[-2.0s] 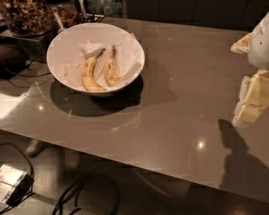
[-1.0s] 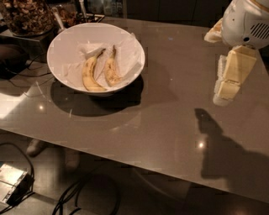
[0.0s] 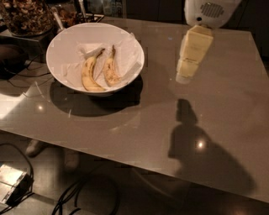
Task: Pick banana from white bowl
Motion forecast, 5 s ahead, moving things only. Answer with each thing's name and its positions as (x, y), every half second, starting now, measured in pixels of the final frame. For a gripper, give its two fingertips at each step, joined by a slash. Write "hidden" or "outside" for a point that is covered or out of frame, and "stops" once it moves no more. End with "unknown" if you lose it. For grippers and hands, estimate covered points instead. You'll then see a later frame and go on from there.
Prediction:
robot gripper: (182, 81)/(190, 25) (165, 69)/(178, 18) (152, 64)/(168, 16) (139, 58)/(158, 14) (130, 52)/(152, 12) (122, 66)/(152, 30) (118, 69)/(150, 34) (104, 69)/(136, 35) (94, 72)/(124, 39) (90, 72)/(124, 42) (87, 72)/(124, 48)

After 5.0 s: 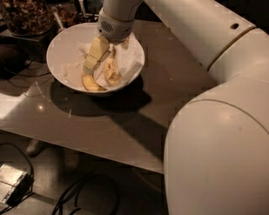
spotted yellow banana: (111, 69) (111, 69) (111, 69) (111, 69) (111, 69) (112, 70) (113, 70) (112, 70) (112, 70) (111, 66) (111, 63)
robot gripper: (87, 72)/(124, 48) (94, 75)/(123, 59) (101, 74)/(119, 66) (101, 75)/(118, 69) (100, 77)/(117, 71) (104, 80)/(120, 74) (104, 82)/(119, 76) (106, 82)/(118, 76) (107, 81)/(117, 76) (108, 77)/(117, 72) (108, 73)/(117, 68)

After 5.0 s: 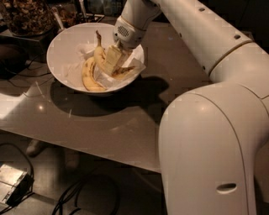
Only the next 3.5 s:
spotted yellow banana: (111, 63) (115, 58) (119, 53) (125, 53) (136, 58) (144, 59) (145, 59) (155, 68)
robot gripper: (108, 73)/(117, 68) (112, 69)/(120, 64) (115, 66)/(123, 60) (121, 66)/(129, 60) (132, 69)/(139, 63) (139, 71)/(146, 65) (140, 71)/(147, 65) (149, 79)/(156, 72)

